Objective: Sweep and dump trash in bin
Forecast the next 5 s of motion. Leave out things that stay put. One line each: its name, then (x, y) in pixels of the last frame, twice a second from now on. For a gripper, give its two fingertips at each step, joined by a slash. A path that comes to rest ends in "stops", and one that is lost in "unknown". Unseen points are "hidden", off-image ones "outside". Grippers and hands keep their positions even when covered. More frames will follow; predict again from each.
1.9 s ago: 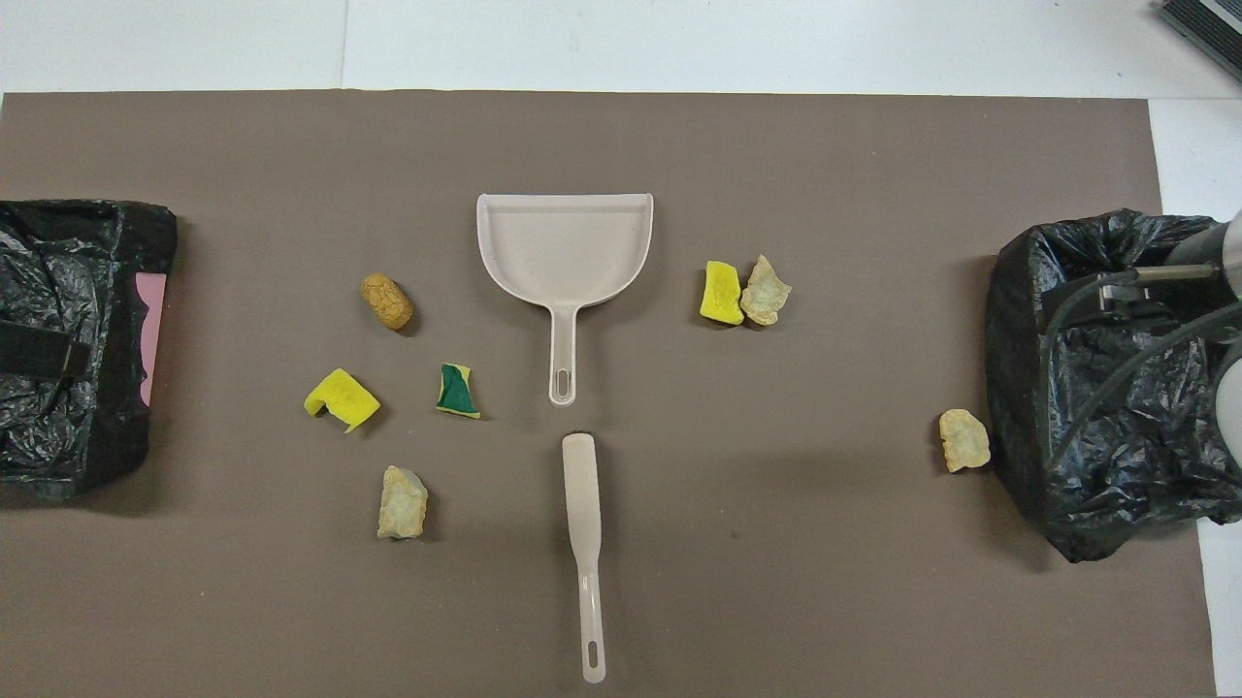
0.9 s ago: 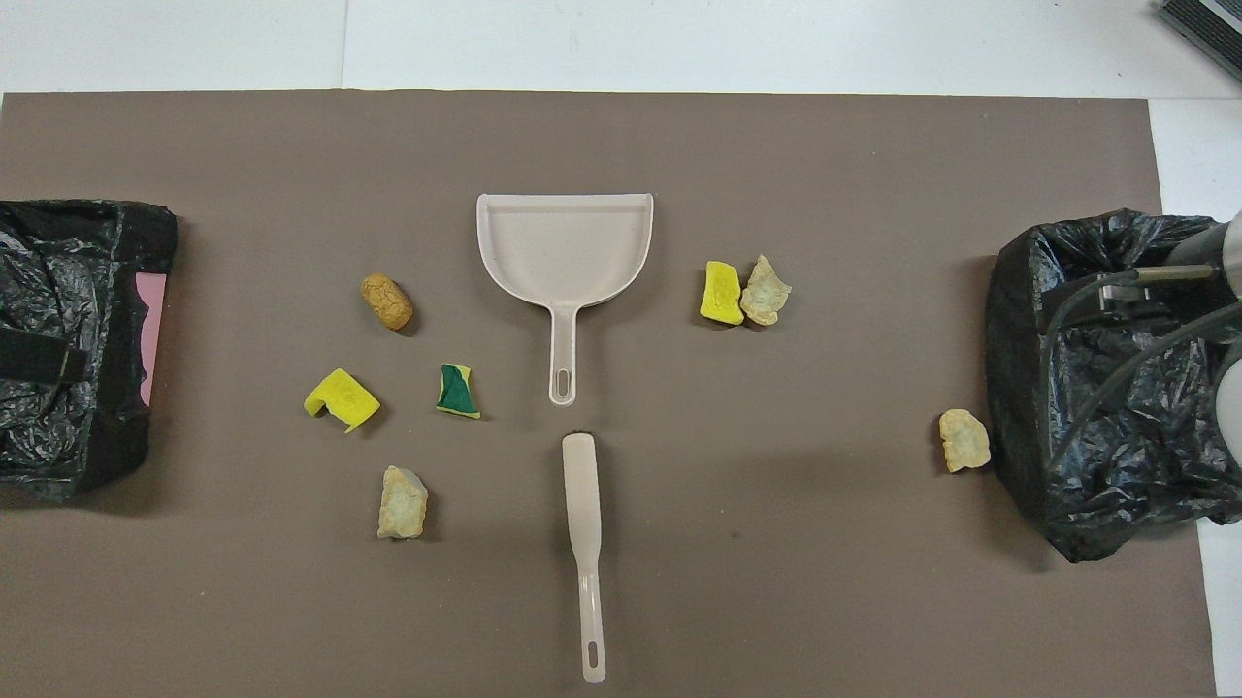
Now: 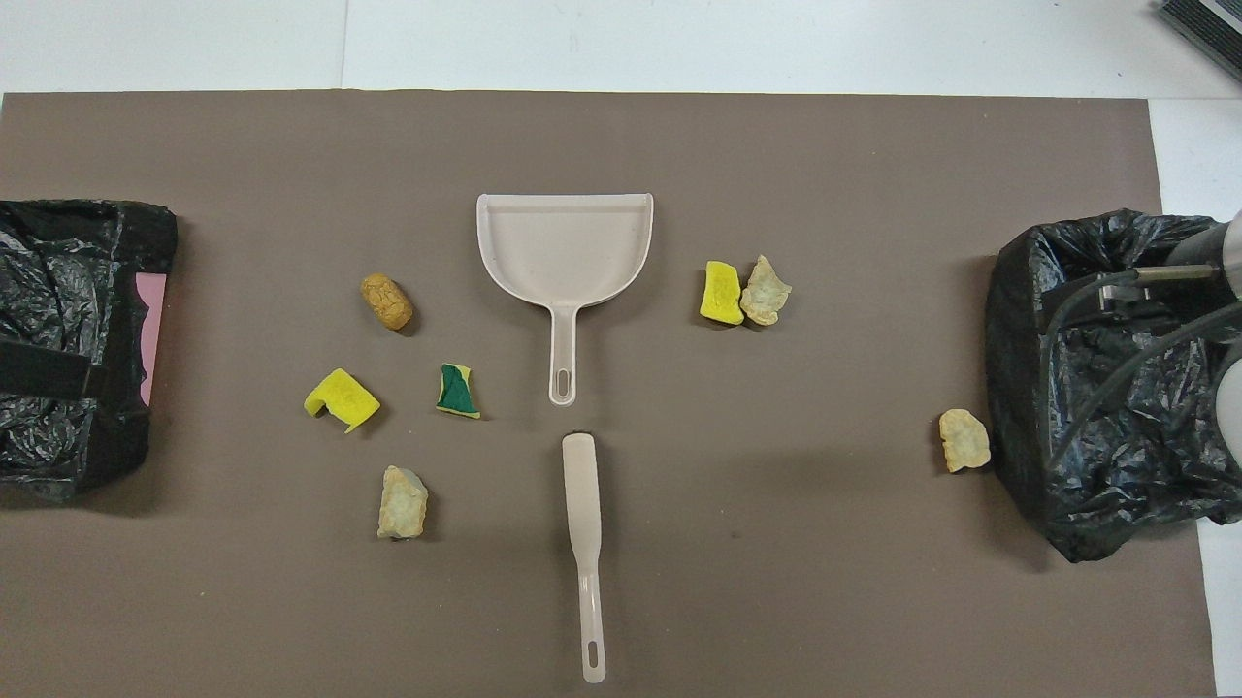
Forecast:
beige dustpan: (565, 271) (565, 271) (565, 271) (565, 271) (565, 271) (565, 271) (565, 271) (574, 264) (591, 248) (620, 219) (609, 268)
beige hand brush: (584, 553) (584, 553) (584, 553) (584, 553) (584, 553) (584, 553) (584, 553) (584, 553) (568, 549) (512, 537) (377, 505)
robot's left gripper: (92, 382)/outside (189, 420)/(72, 397) (370, 474)/(269, 450) (512, 529)/(422, 511) (596, 577)/(514, 562) (616, 596)/(553, 586) (603, 609)/(558, 603) (602, 612)/(561, 607) (589, 618)/(568, 616) (526, 593)/(503, 593) (393, 552)/(369, 557)
robot's right gripper: (1149, 322)/(1045, 322) (1142, 323)/(1038, 323) (1074, 329)/(980, 329) (872, 321)/(788, 322) (741, 346)/(661, 343) (634, 344)/(558, 338) (601, 340)/(538, 340) (580, 346)/(557, 346) (603, 319)/(579, 319) (661, 288)/(637, 293) (711, 303)/(690, 317)

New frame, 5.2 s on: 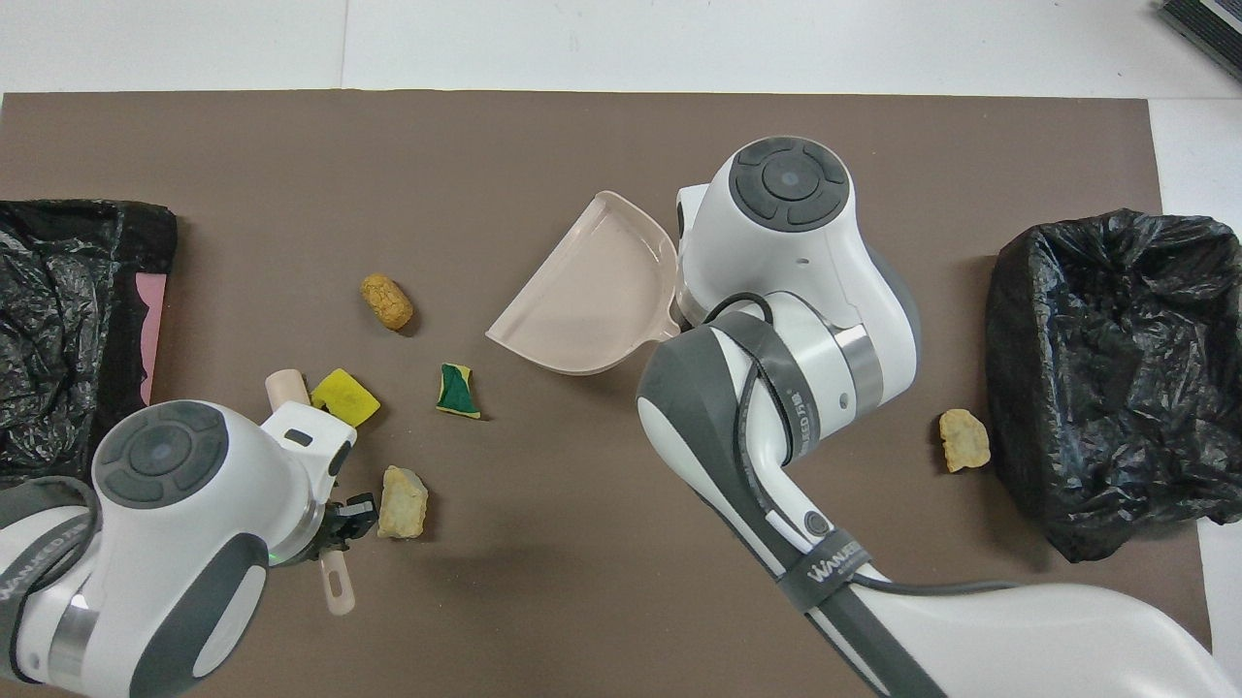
beige dustpan: (603, 293) (603, 359) (600, 389) (591, 407) stops
beige hand brush: (310, 489) (285, 475) (325, 466) (379, 464) (460, 480) (469, 461) (384, 382) (300, 299) (274, 292) (329, 344) (424, 402)
brown nugget: (388, 301) (388, 301) (388, 301) (388, 301) (388, 301) (388, 301) (388, 301) (388, 301) (388, 301) (413, 326) (477, 389)
notched yellow sponge piece: (344, 399) (344, 399) (378, 399) (435, 398) (545, 430) (563, 427) stops
green and yellow sponge piece: (458, 392) (458, 392) (467, 392) (481, 392) (579, 367) (563, 361) stops
robot's left gripper: (345, 539)/(321, 548) (317, 525)/(296, 536) (345, 507)/(324, 513) (378, 515)/(357, 514) (463, 540)/(444, 536) (486, 527)/(466, 521) (364, 432)/(343, 427) (257, 341)/(237, 331) (239, 335)/(222, 323) (296, 392)/(281, 378) (405, 455)/(389, 444)
robot's right gripper: (701, 337)/(685, 356) (710, 358)/(706, 383) (695, 376)/(695, 401) (676, 382)/(677, 406) stops

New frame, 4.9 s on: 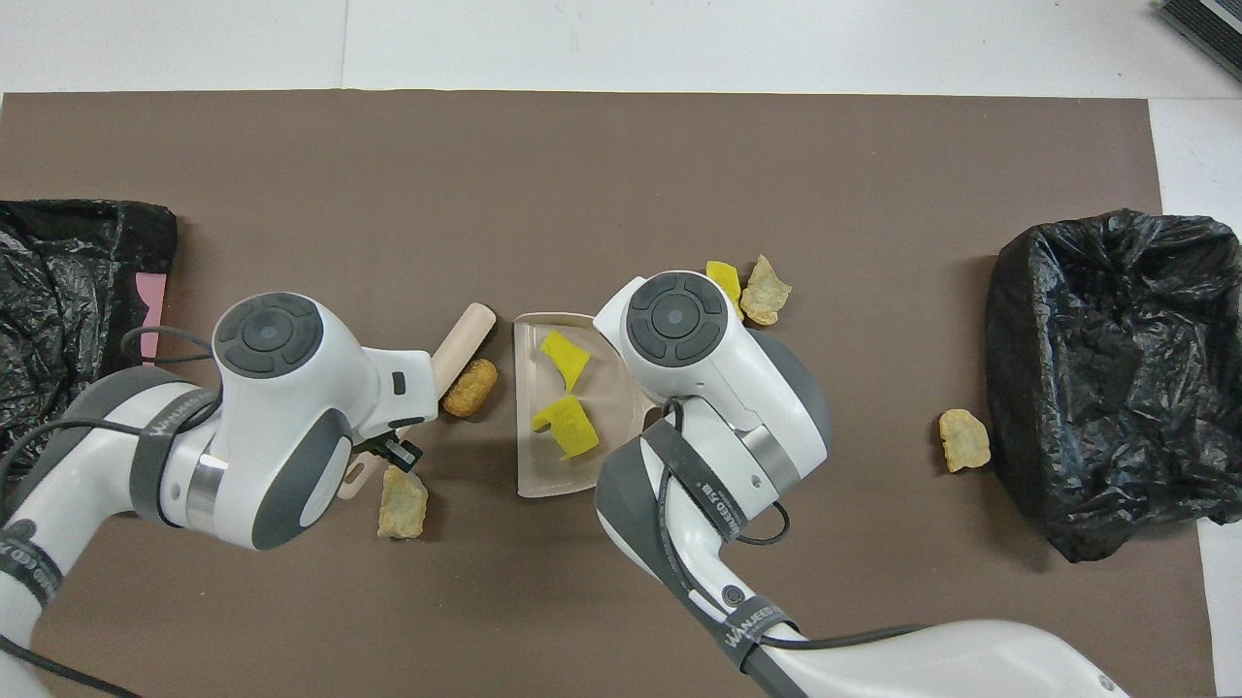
beige dustpan: (594, 403) (596, 403) (600, 403) (598, 404) (592, 405) (590, 405) (590, 405) (590, 405) (590, 405) (592, 404) (614, 384)
beige hand brush: (415, 397) (480, 428) (501, 450) (470, 492) (415, 567) (359, 582) (351, 566) (409, 519) (487, 493) (543, 487) (546, 489)
brown nugget: (470, 388) (524, 400) (550, 410) (557, 416) (551, 419) (551, 419) (551, 419) (551, 419) (561, 405) (570, 379) (584, 349)
notched yellow sponge piece: (565, 425) (570, 425) (595, 427) (608, 429) (606, 429) (604, 429) (603, 429) (603, 429) (611, 417) (621, 397) (640, 377)
green and yellow sponge piece: (565, 359) (568, 359) (578, 363) (576, 363) (571, 363) (569, 363) (569, 363) (569, 363) (569, 357) (571, 346) (594, 324)
pale bread chunk: (402, 502) hidden hidden hidden hidden (380, 510) (382, 512) (436, 482) (514, 448) (575, 435) (604, 416)
robot's left gripper: (392, 448)/(376, 437) (472, 485)/(453, 477) (502, 508)/(480, 504) (493, 540)/(470, 545) (445, 613)/(423, 623) (393, 623)/(372, 635) (387, 608)/(366, 620) (453, 559)/(435, 571) (534, 524)/(517, 537) (594, 527)/(576, 536) (572, 528)/(552, 537)
robot's right gripper: (684, 380)/(685, 403) (688, 376)/(690, 400) (695, 375)/(697, 398) (694, 374)/(696, 397) (688, 372)/(690, 395) (686, 372)/(689, 395) (686, 372)/(689, 395) (686, 372)/(689, 395) (686, 372)/(689, 395) (687, 372)/(690, 395) (709, 359)/(711, 382)

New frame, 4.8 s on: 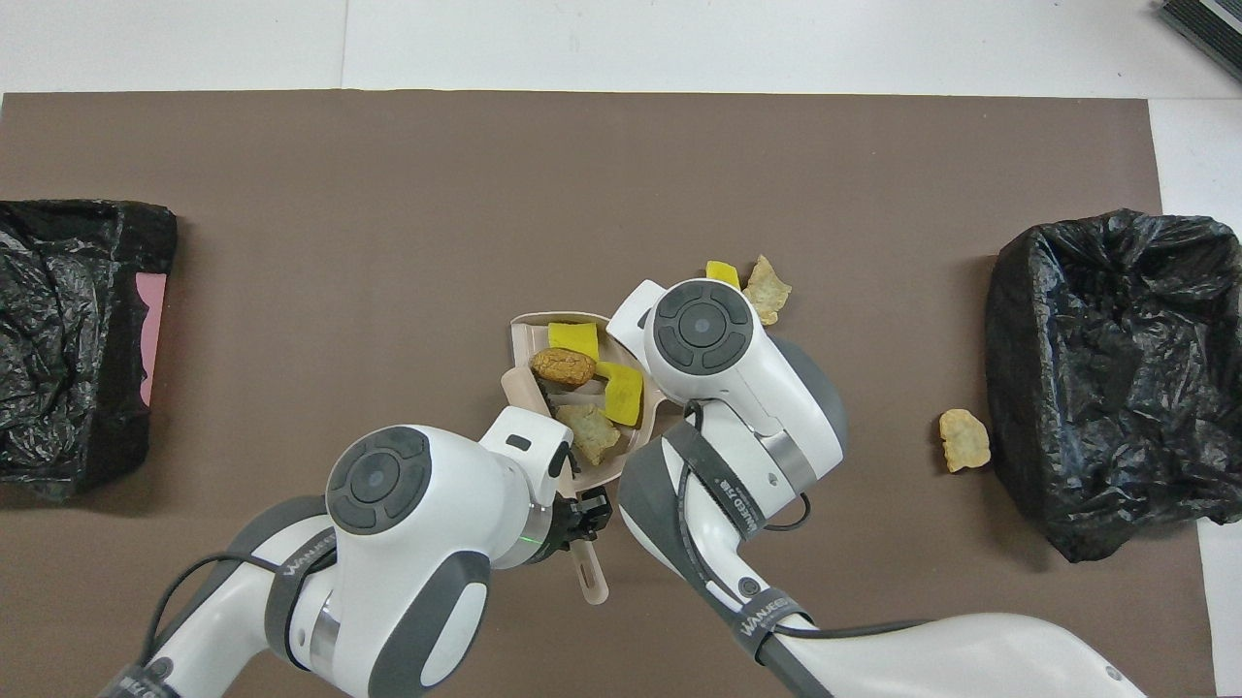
beige dustpan: (594, 401) (640, 362) (713, 290) (822, 275) (959, 272) (1121, 306) (1211, 376) (1240, 414) hidden hidden (1223, 372)
beige hand brush: (553, 483) (537, 497) (580, 584) (602, 619) stops
brown nugget: (565, 366) (609, 328) (684, 253) (791, 238) (926, 233) (1085, 267) (1190, 333) (1213, 366) (1171, 380) (1147, 392) hidden
notched yellow sponge piece: (621, 392) (664, 358) (739, 291) (847, 279) (984, 277) (1145, 312) hidden hidden (1209, 405) (1202, 419) hidden
green and yellow sponge piece: (572, 341) (622, 302) (703, 226) (810, 211) (943, 206) (1104, 242) (1205, 304) (1238, 339) (1221, 349) (1202, 372) hidden
pale bread chunk: (588, 430) (625, 399) (690, 332) (799, 318) (935, 316) (1093, 349) (1201, 409) (1227, 441) (1178, 453) (1145, 459) (1145, 459)
robot's left gripper: (592, 528)/(572, 537) (568, 547)/(547, 556) (598, 646)/(576, 651) (625, 685)/(604, 689) (628, 685)/(607, 689) (632, 681)/(598, 687) (605, 582)/(523, 583) (465, 453)/(367, 444) (242, 384)/(123, 370) (146, 333)/(28, 312) (105, 354)/outside
robot's right gripper: (691, 370)/(694, 394) (743, 335)/(745, 358) (827, 280)/(825, 305) (945, 266)/(945, 292) (1081, 264)/(1081, 291) outside outside outside outside outside outside

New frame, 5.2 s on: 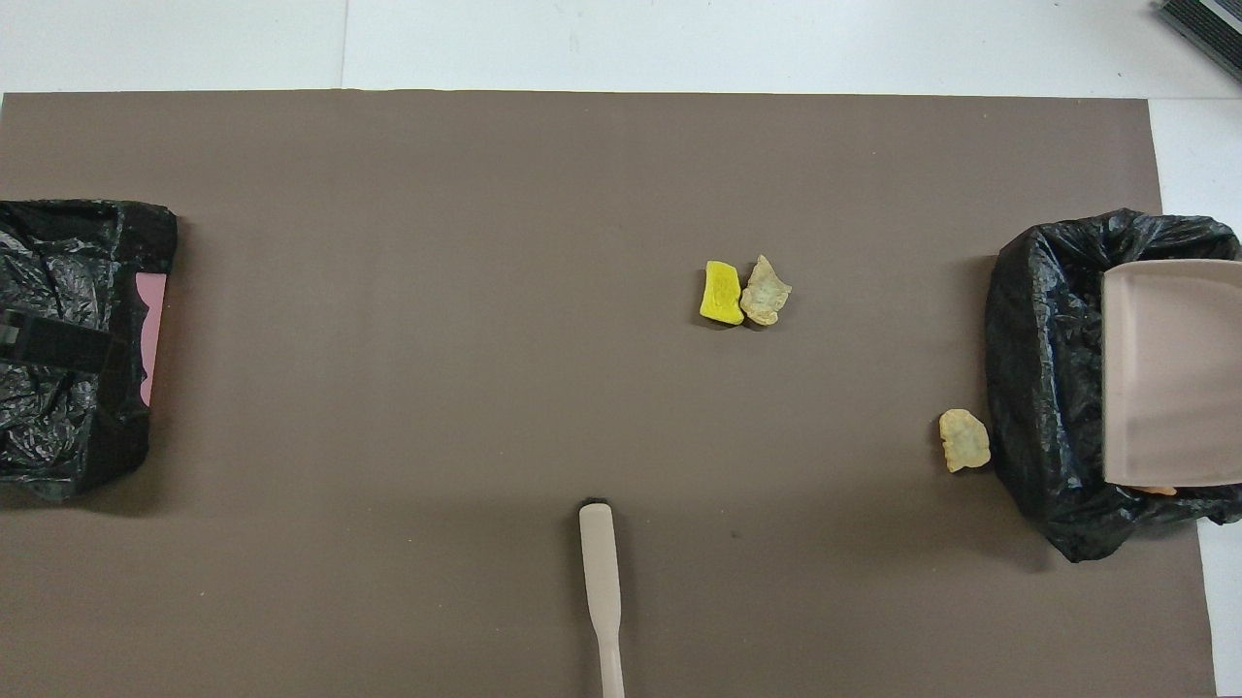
beige dustpan: (1223, 372) (1014, 335) (844, 289) (728, 269) (664, 260) (604, 277) (602, 285) stops
robot's left gripper: (110, 354)/outside (104, 341)/outside (105, 349)/outside (101, 350)/outside (104, 351)/outside (105, 351)/outside (107, 351)/outside (122, 343)/(1, 328) (271, 313)/(166, 285) (479, 332)/(395, 305) (609, 364)/(534, 348)
robot's right gripper: outside (1164, 336)/(1160, 366) (963, 323)/(951, 347) (816, 338)/(796, 355) (709, 355)/(684, 361) (621, 358)/(597, 359) (618, 359)/(565, 353) (645, 397)/(567, 393) (656, 548)/(575, 556) (647, 631)/(582, 640) (642, 672)/(589, 682)

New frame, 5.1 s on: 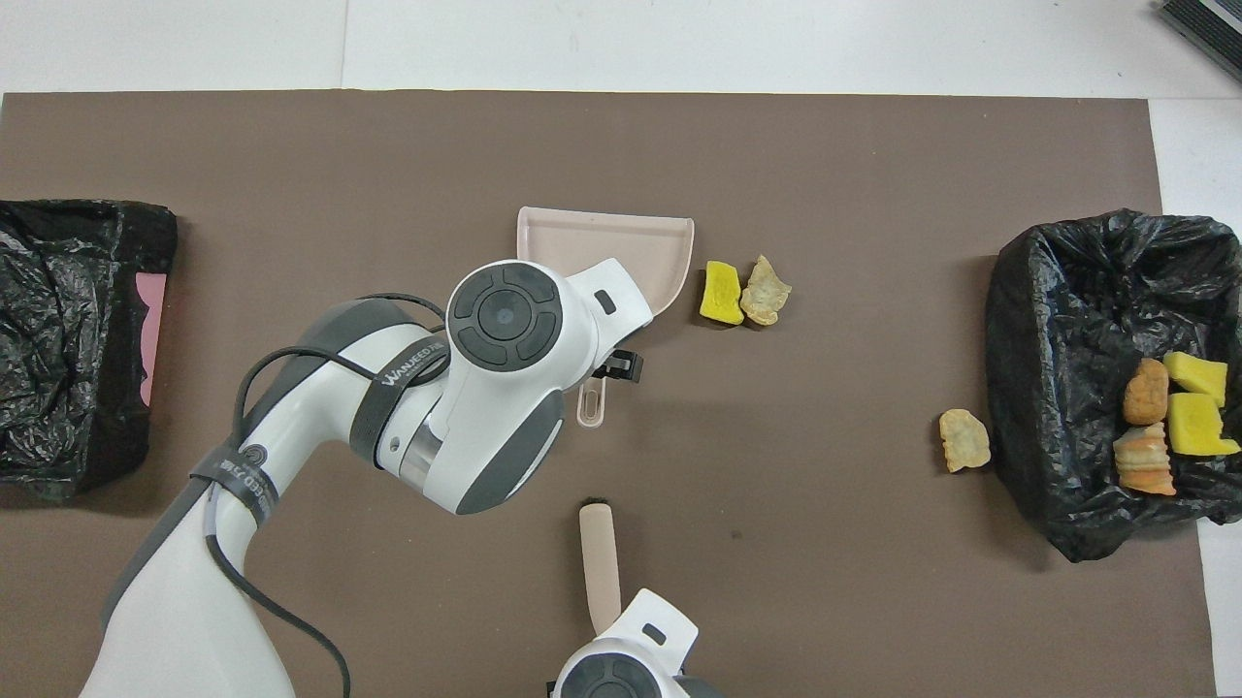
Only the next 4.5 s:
beige dustpan: (602, 289) (602, 289) (602, 288) (603, 278) (585, 274) (565, 290) (554, 307) (547, 317) (562, 331) (573, 350)
beige hand brush: (605, 618) (605, 617) (616, 601) (713, 536) (848, 509) (920, 510) hidden (966, 531) (859, 480) (807, 418)
ridged tan food scrap: (965, 440) (965, 440) (965, 440) (965, 440) hidden hidden (965, 439) (944, 422) (855, 370) (765, 343)
robot's left gripper: (614, 364)/(539, 349) (614, 365)/(542, 351) (618, 371)/(562, 363) (596, 361)/(573, 356) (542, 353)/(519, 341) (487, 358)/(473, 337) (455, 351)/(447, 327) (451, 351)/(445, 328) (467, 365)/(461, 342) (478, 384)/(473, 360)
robot's right gripper: (643, 673)/(594, 682) (626, 677)/(606, 680) (630, 658)/(609, 660) (714, 590)/(692, 587) (855, 545)/(833, 539) (939, 574)/(917, 566) (977, 608)/(955, 600) (955, 584)/(934, 577) (850, 527)/(830, 523) (812, 467)/(791, 466)

